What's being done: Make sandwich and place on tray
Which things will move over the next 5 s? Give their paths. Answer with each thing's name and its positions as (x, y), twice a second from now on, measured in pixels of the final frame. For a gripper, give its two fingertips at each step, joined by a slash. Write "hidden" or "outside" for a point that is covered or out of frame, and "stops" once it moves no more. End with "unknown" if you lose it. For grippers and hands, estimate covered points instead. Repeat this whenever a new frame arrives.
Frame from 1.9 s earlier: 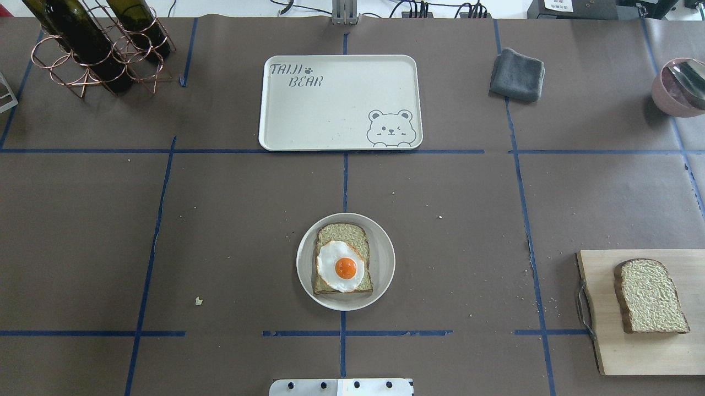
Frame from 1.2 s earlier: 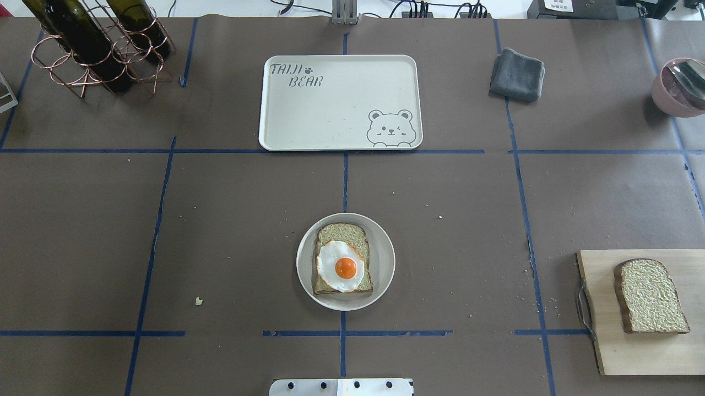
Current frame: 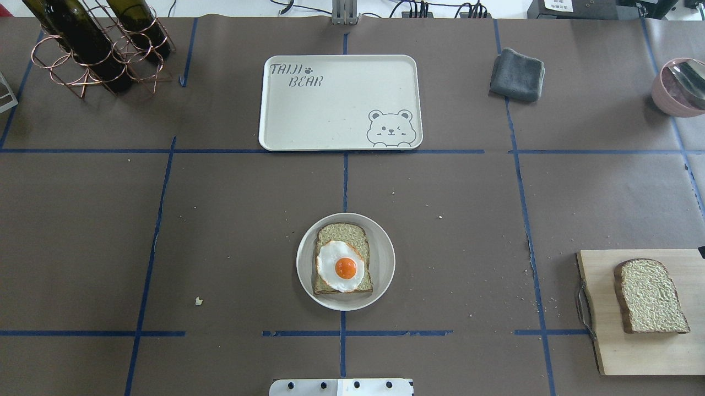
robot's right gripper: outside (667, 267)/(702, 261) (654, 282)/(683, 282) (654, 283)/(676, 284) (660, 289)/(682, 290) (659, 292)/(681, 293) (654, 296)/(672, 297) (659, 297)/(665, 297) stops

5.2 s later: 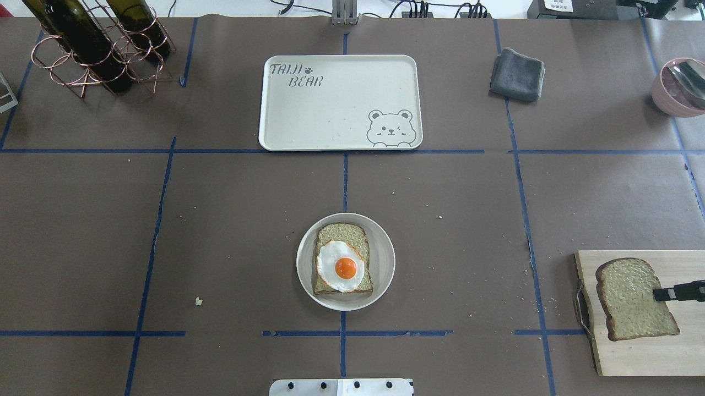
bread slice: (634, 299) (558, 251) (487, 247) (417, 248) (347, 250) (339, 252) stops
robot's left gripper: outside outside outside outside outside outside outside outside outside outside (92, 211)/(125, 204)
robot's right gripper: (657, 298)/(659, 298) (581, 250)/(582, 250) (460, 230)/(462, 231) (385, 243)/(387, 244) (363, 248)/(365, 249) (363, 251)/(365, 251) (364, 253)/(366, 254) (363, 254)/(366, 255) (352, 242)/(381, 252) (378, 220)/(414, 235) (446, 212)/(482, 229)

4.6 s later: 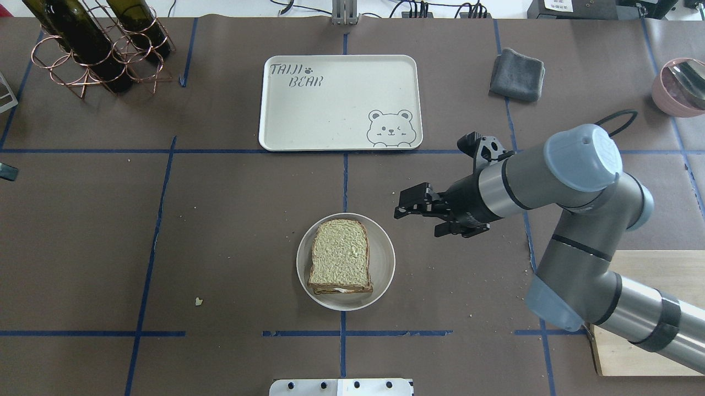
bread slice: (339, 255) (339, 255) (339, 255) (339, 255) (339, 255) (339, 255) (339, 255) (339, 254) (348, 241) (355, 223) (347, 171)
round white plate: (346, 262) (346, 262) (346, 262) (346, 262) (346, 262) (346, 262) (346, 262) (347, 261) (355, 249) (360, 230) (353, 178)
bread slice: (343, 260) (343, 260) (343, 260) (343, 260) (343, 260) (343, 260) (343, 260) (343, 259) (352, 248) (358, 232) (351, 180)
fried egg: (342, 266) (342, 266) (342, 266) (342, 266) (342, 266) (342, 266) (342, 266) (342, 265) (351, 253) (358, 235) (352, 183)
robot's left gripper: outside/(1, 179) (110, 214)/(142, 207) (227, 251)/(252, 244) (275, 268)/(297, 263) (284, 275)/(303, 271) (295, 276)/(309, 273) (297, 276)/(306, 274) (300, 275)/(303, 274) (309, 273)/(311, 272) (321, 257)/(323, 255) (335, 187)/(337, 185)
robot's right gripper: (385, 218)/(421, 234) (453, 212)/(488, 229) (494, 212)/(530, 227) (499, 213)/(534, 227) (498, 214)/(534, 227) (498, 214)/(534, 228) (497, 215)/(533, 229) (497, 216)/(533, 229) (498, 216)/(533, 229) (499, 215)/(534, 229) (505, 218)/(541, 231)

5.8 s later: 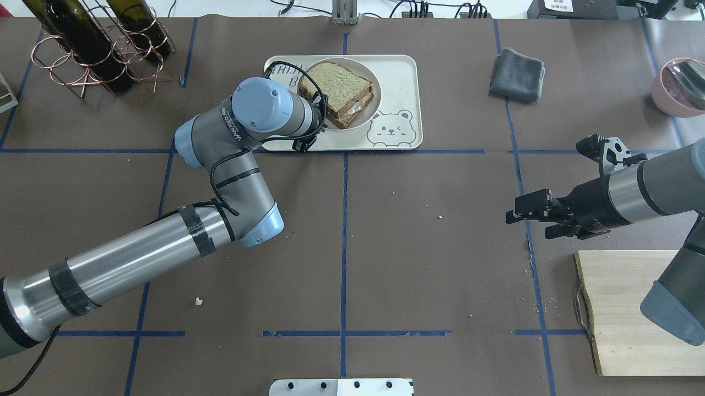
robot's left gripper: (319, 130)/(319, 128) (321, 137)/(322, 135) (322, 139)/(324, 136) (319, 141)/(323, 135) (291, 164)/(296, 157) (195, 194)/(203, 191) (45, 170)/(56, 173) outside outside outside outside
robot's right gripper: (507, 219)/(543, 233) (508, 220)/(544, 233) (508, 220)/(544, 234) (508, 220)/(544, 234) (512, 217)/(548, 232) (567, 209)/(604, 220) (684, 194)/outside outside outside outside outside

